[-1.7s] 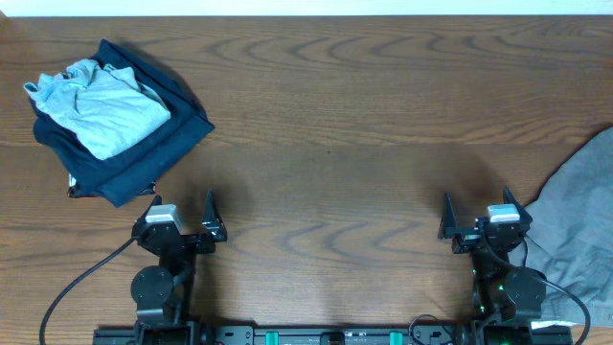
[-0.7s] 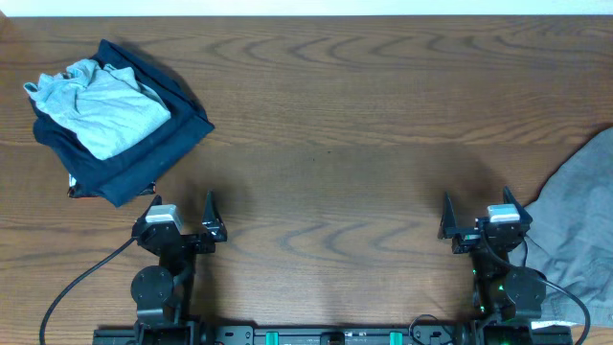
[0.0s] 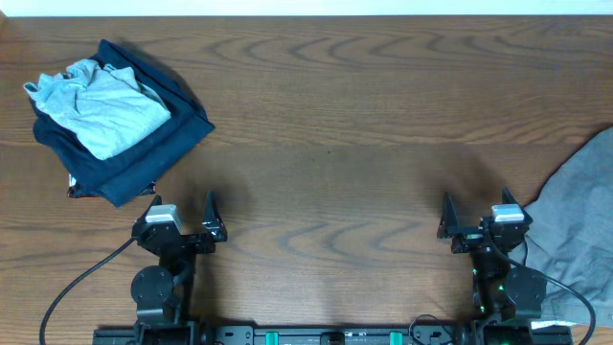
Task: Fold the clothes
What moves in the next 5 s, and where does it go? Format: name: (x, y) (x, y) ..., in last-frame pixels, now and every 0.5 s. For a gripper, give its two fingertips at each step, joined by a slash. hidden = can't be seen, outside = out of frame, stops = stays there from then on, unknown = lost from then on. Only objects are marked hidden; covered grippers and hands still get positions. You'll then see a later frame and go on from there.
gray shorts: (578, 233) (574, 234) (571, 236) (561, 232) (523, 207) (485, 183) (459, 173) (445, 169) (448, 168) (427, 155) (386, 136)
robot's left gripper: (162, 197)/(211, 193) (165, 200)/(212, 195) (165, 192)/(213, 181) (185, 186)/(229, 178) (185, 186)/(230, 178) (183, 175)/(228, 168) (184, 173)/(228, 163) (255, 173)/(293, 170) (301, 161)/(323, 162) (292, 81)/(293, 81) (262, 168)/(293, 146)
robot's right gripper: (446, 193)/(500, 189) (450, 200)/(502, 203) (469, 202)/(520, 219) (492, 242)/(531, 265) (505, 259)/(505, 259) (398, 142)/(400, 141) (405, 176)/(444, 183) (464, 206)/(507, 227) (461, 216)/(506, 238) (464, 216)/(508, 238) (462, 230)/(505, 256)

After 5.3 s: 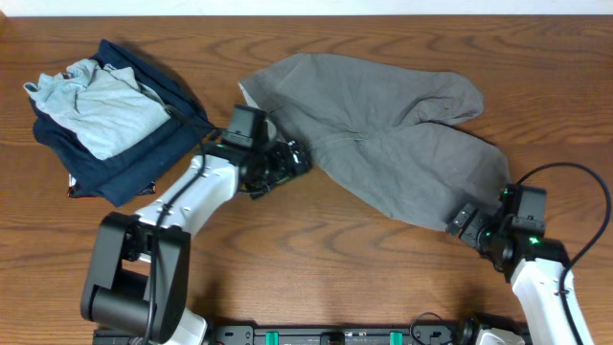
gray shorts: (381, 134) (381, 132) (390, 124) (411, 128) (417, 131) (409, 135) (400, 136) (391, 142) (382, 141) stops
robot's left gripper: (278, 183)/(313, 167) (288, 182)/(325, 170) (296, 161)/(332, 150) (296, 160)/(331, 149) (325, 143)/(341, 140) (308, 81)/(309, 81) (280, 67)/(281, 66) (276, 123)/(310, 115) (308, 201)/(344, 191) (325, 204)/(356, 177) (340, 179)/(341, 178)
robot's right gripper: (454, 219)/(493, 245) (472, 193)/(472, 193) (508, 145)/(508, 145) (535, 125)/(535, 125) (535, 135)/(535, 135) (544, 144)/(544, 144) (541, 145)/(541, 145) (515, 151)/(515, 151) stops

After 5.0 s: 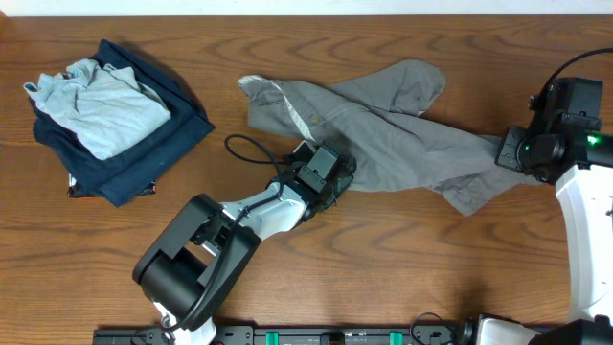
gray shorts: (380, 137) (357, 152) (343, 161) (342, 160) (342, 159) (341, 158) (343, 158) (342, 157) (349, 156) (361, 154) (373, 147)
robot's left gripper: (340, 179)/(341, 178) (258, 178)/(259, 177) (239, 184)/(240, 184) (239, 185)/(240, 185) (239, 187)/(240, 186) (239, 187)/(240, 187) (240, 187)/(241, 187) (240, 187)/(241, 187) (239, 155)/(240, 154) (209, 83)/(210, 82) (226, 65)/(227, 64)
robot's right gripper: (514, 154)/(514, 154) (492, 166)/(511, 173) (444, 212)/(468, 222) (402, 253)/(436, 276) (412, 227)/(426, 241) (430, 236)/(437, 243) (435, 232)/(449, 243) (438, 232)/(438, 232) (465, 168)/(465, 168) (551, 114)/(551, 114) (566, 103)/(566, 103)

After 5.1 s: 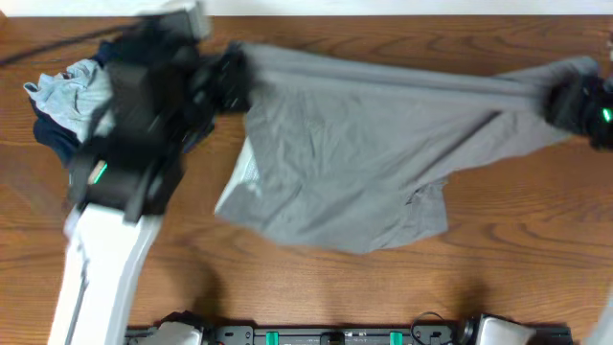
gray shorts: (374, 144) (401, 62) (390, 57) (361, 111) (355, 122) (357, 126) (369, 148) (375, 173) (374, 185) stops
robot's left gripper: (243, 49)/(244, 48) outside (230, 93)/(231, 93) (273, 191)/(274, 191) (266, 190)/(267, 190) (264, 188)/(266, 188) (255, 210)/(256, 210) (241, 228)/(260, 228) (243, 160)/(280, 159) (244, 129)/(273, 122) (251, 135)/(279, 128)
robot's right gripper: (557, 92)/(557, 92) (576, 8)/(576, 8) (578, 129)/(598, 138) (502, 194)/(520, 203) (411, 198)/(430, 209) (410, 203)/(410, 203) (506, 211)/(506, 211) (520, 241)/(524, 244) (495, 174)/(509, 182) (413, 111)/(436, 115) (391, 87)/(405, 91)

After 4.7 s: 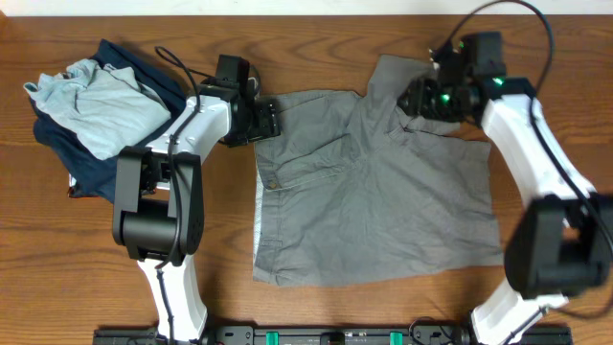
gray shorts: (374, 185) (374, 185) (375, 186) (385, 186) (386, 187) (385, 188) (382, 199) (382, 199) (382, 199) (385, 194) (386, 193)
robot's left gripper: (249, 136)/(278, 129) (255, 134)/(275, 130) (263, 134)/(263, 134) (263, 134)/(264, 134) (263, 136)/(263, 135) (262, 138)/(263, 138) stops
robot's right gripper: (399, 98)/(421, 103) (388, 96)/(393, 98) (414, 103)/(414, 103) (484, 158)/(497, 162) (476, 110)/(504, 119) (456, 114)/(477, 117) (516, 170)/(528, 175) (489, 95)/(516, 108) (450, 115)/(473, 124) (465, 79)/(465, 79) (482, 82)/(502, 87)

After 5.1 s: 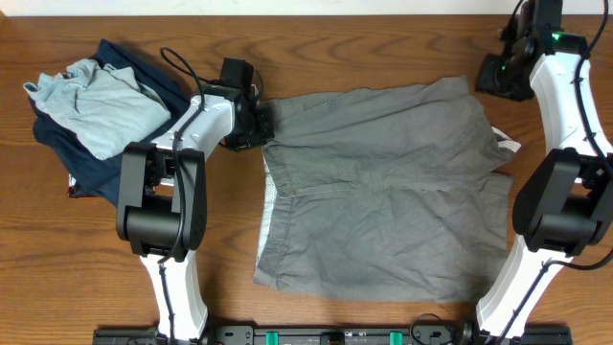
gray shorts: (386, 193) (381, 190) (377, 187) (375, 184) (375, 184) (375, 184) (375, 184) (376, 184) (380, 181) stops
robot's left gripper: (262, 141)/(263, 141) (263, 140)/(263, 140) (263, 114)/(267, 113) (253, 105)/(260, 103) (223, 176)/(250, 168) (220, 209)/(248, 200) (228, 243)/(253, 229) (237, 262)/(256, 243) (255, 223)/(256, 222) (257, 233)/(257, 232) (256, 228)/(256, 227)
robot's right gripper: (474, 83)/(495, 88) (429, 85)/(442, 85) (416, 97)/(426, 98) (432, 85)/(451, 89) (481, 115)/(504, 123) (480, 142)/(514, 160) (446, 244)/(470, 271) (432, 251)/(461, 292) (432, 252)/(460, 292) (442, 281)/(451, 292) (439, 257)/(439, 257)

